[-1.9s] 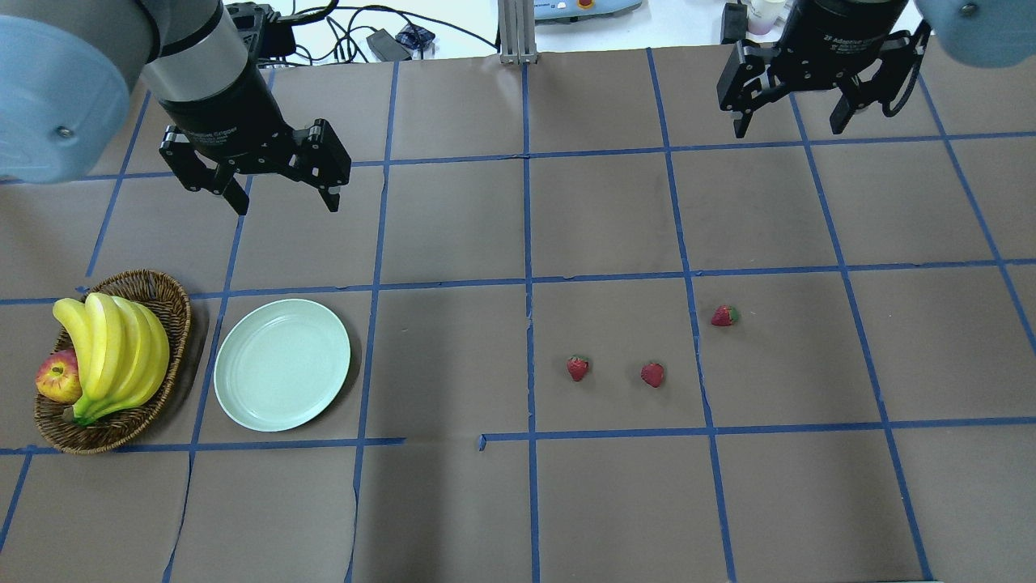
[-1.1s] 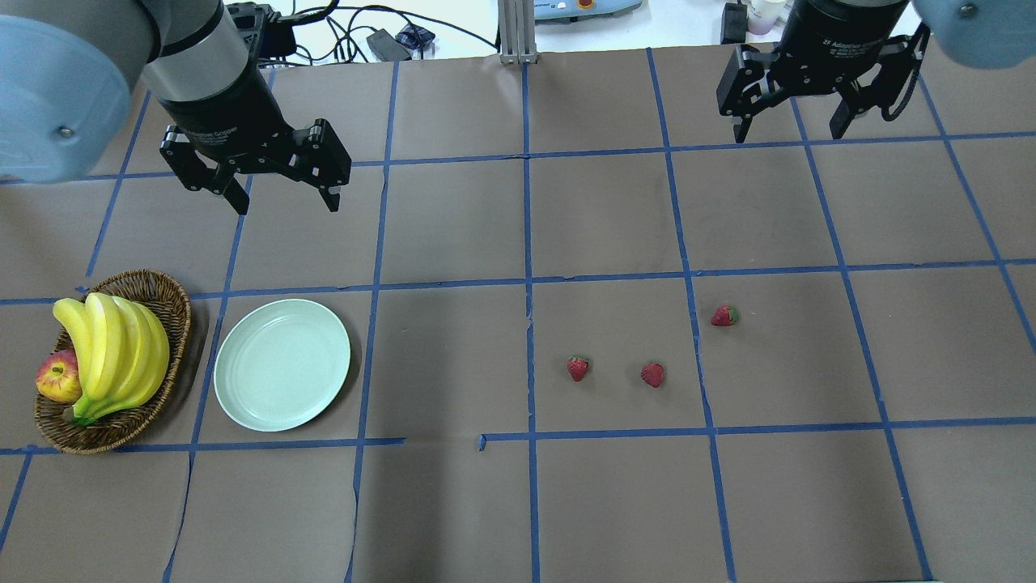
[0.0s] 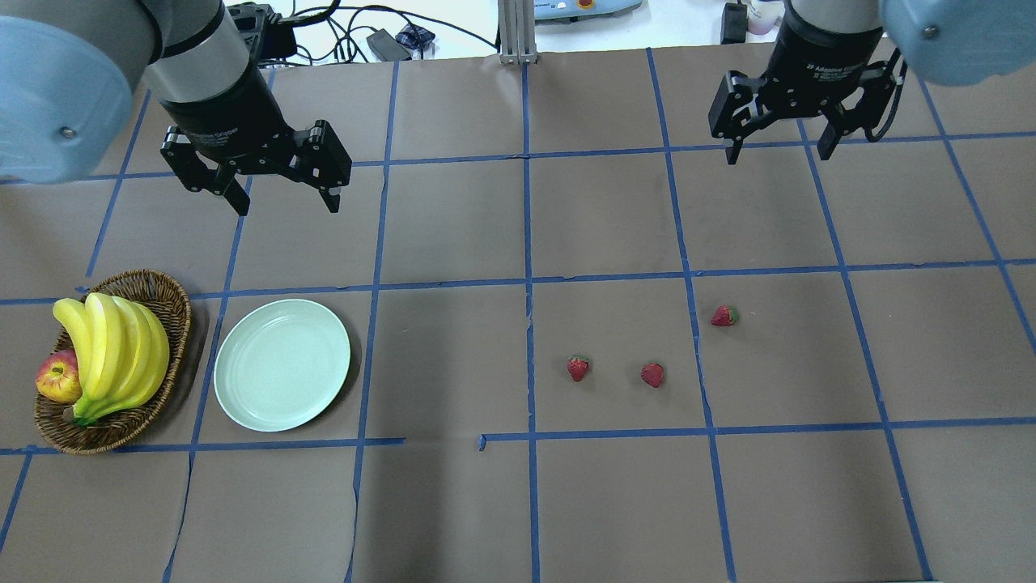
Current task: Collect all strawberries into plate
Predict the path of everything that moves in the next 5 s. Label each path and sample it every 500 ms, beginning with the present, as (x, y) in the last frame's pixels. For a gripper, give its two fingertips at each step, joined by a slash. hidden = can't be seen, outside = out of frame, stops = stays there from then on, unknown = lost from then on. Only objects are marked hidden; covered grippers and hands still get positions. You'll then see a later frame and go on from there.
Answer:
red strawberry: (724, 316) (724, 316) (724, 316) (724, 316) (721, 316) (693, 272) (588, 274) (498, 311) (480, 316) stops
robot's right gripper: (733, 158)/(818, 154) (702, 227)/(772, 224) (688, 294)/(748, 290) (692, 315)/(749, 307) (707, 317)/(737, 313) (694, 277)/(717, 274) (577, 263)/(600, 263) (483, 314)/(505, 312) (477, 320)/(522, 315) (574, 305)/(636, 294) (628, 339)/(689, 330)

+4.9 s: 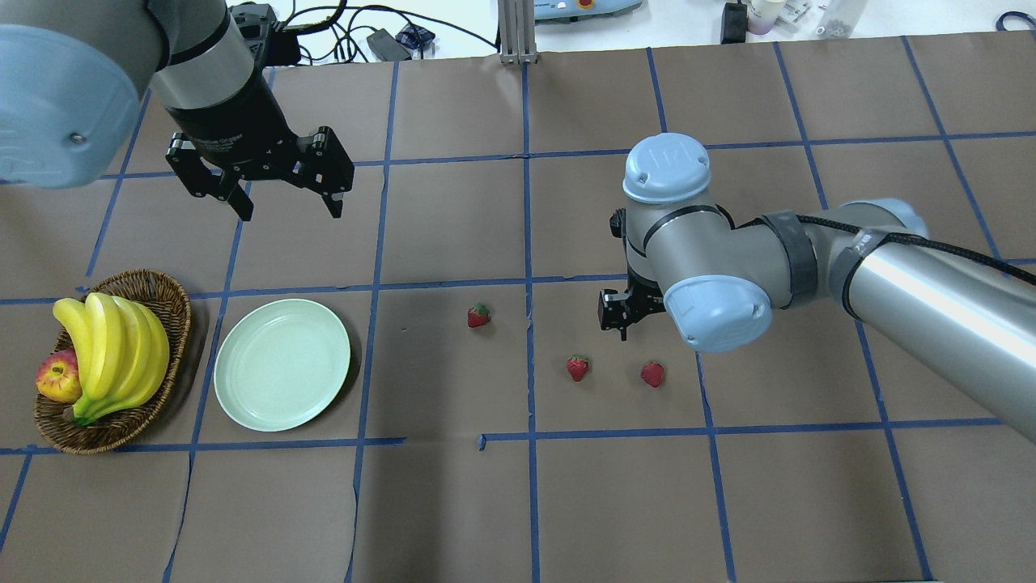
red strawberry: (652, 374) (652, 374) (651, 370) (613, 337) (529, 342) (493, 354) (490, 357) stops
red strawberry: (578, 368) (578, 368) (578, 368) (578, 368) hidden hidden hidden (578, 368) (578, 368) (578, 365) (552, 348)
robot's right gripper: (627, 335)/(688, 326) (627, 368)/(687, 362) (637, 375)/(670, 373) (611, 333)/(632, 333) (507, 334)/(528, 335) (479, 363)/(501, 363) (509, 342)/(565, 338) (569, 357)/(629, 351) (556, 369)/(613, 369) (558, 371)/(593, 372) (554, 347)/(574, 347)

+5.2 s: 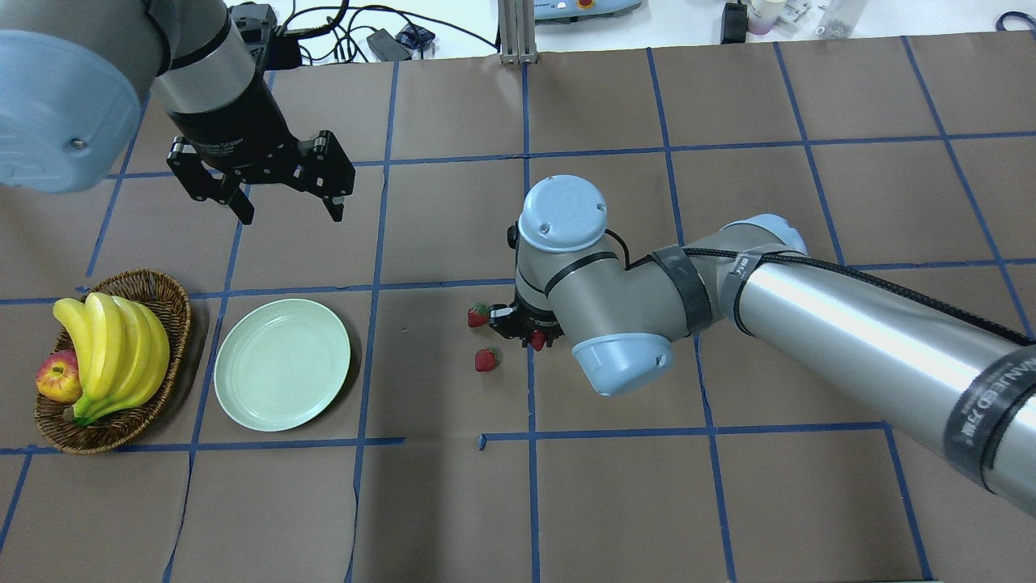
red strawberry: (537, 338) (460, 343) (446, 351) (449, 351) (456, 351) (456, 351) (456, 351) (456, 351) (457, 352) (446, 355) (397, 356)
robot's left gripper: (254, 219)/(337, 215) (254, 220)/(336, 216) (254, 220)/(336, 216) (254, 221)/(337, 217) (256, 221)/(338, 218) (291, 227)/(371, 226) (381, 261)/(450, 254) (412, 328)/(473, 326) (423, 348)/(476, 348) (434, 358)/(467, 358) (438, 354)/(457, 354)
robot's right gripper: (526, 340)/(546, 340) (438, 345)/(458, 346) (439, 355)/(460, 356) (515, 276)/(574, 280) (661, 181)/(740, 187) (690, 142)/(778, 149) (681, 152)/(769, 161) stops

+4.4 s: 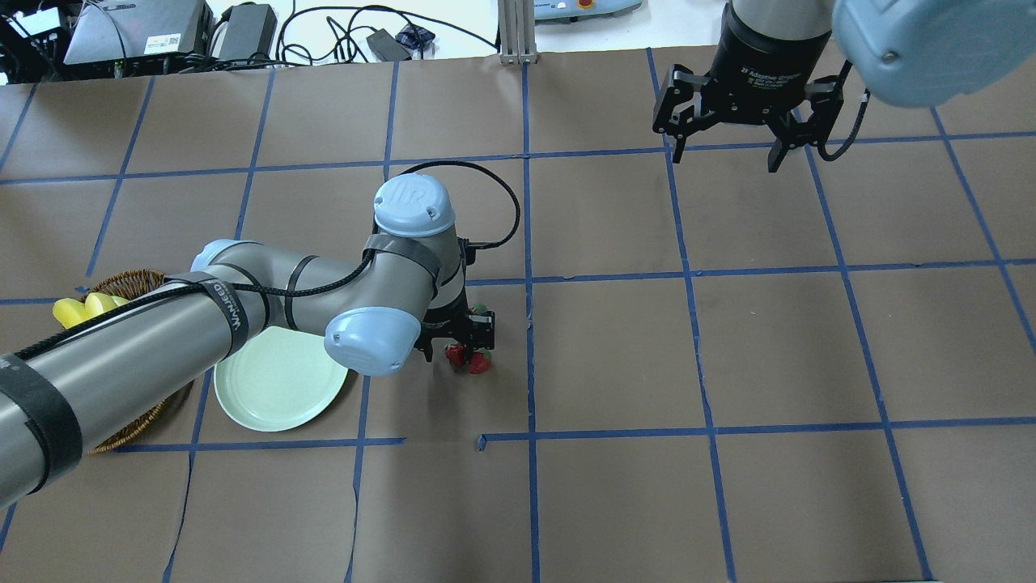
red strawberry: (477, 316) (477, 316) (477, 316) (477, 316) (477, 316) (477, 316) (475, 314) (458, 315) (366, 329) (298, 352) (273, 375)
red strawberry: (458, 355) (409, 356) (359, 357) (310, 358) (319, 365) (329, 371) stops
robot's left gripper: (429, 356)/(472, 355) (441, 358)/(460, 358) (381, 345)/(401, 346) (302, 364)/(322, 367) (322, 333)/(378, 341) (407, 304)/(466, 299) (446, 316)/(496, 313) (461, 312)/(480, 311) (377, 316)/(397, 320) (279, 359)/(299, 365) (295, 346)/(339, 359)

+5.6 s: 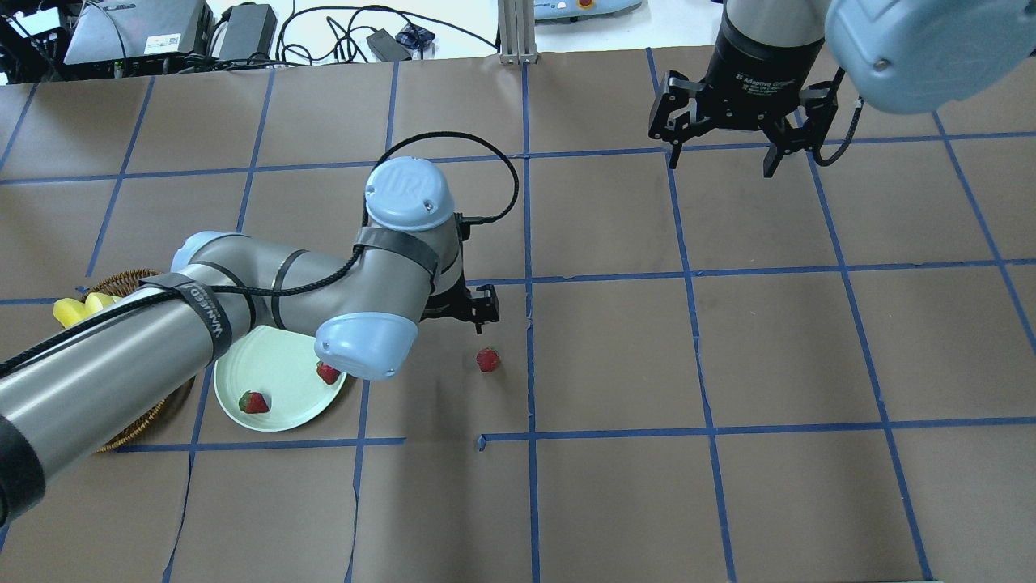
red strawberry: (489, 360) (489, 360) (474, 351) (372, 339) (302, 338) (290, 329) (285, 327) stops
robot's left gripper: (415, 331)/(476, 328) (449, 358)/(505, 354) (466, 358)/(488, 358) (368, 338)/(389, 342) (281, 358)/(302, 363) (302, 305)/(356, 312) (351, 223)/(424, 223) (303, 207)/(380, 207) (277, 190)/(358, 189) (277, 179)/(357, 177) (279, 173)/(359, 171)
robot's right gripper: (676, 162)/(762, 171) (675, 163)/(762, 171) (676, 162)/(762, 171) (676, 162)/(763, 171) (675, 163)/(762, 172) (674, 164)/(761, 173) (672, 167)/(759, 175) (672, 167)/(759, 175) (676, 158)/(763, 165) (675, 137)/(761, 145) (673, 150)/(760, 157)

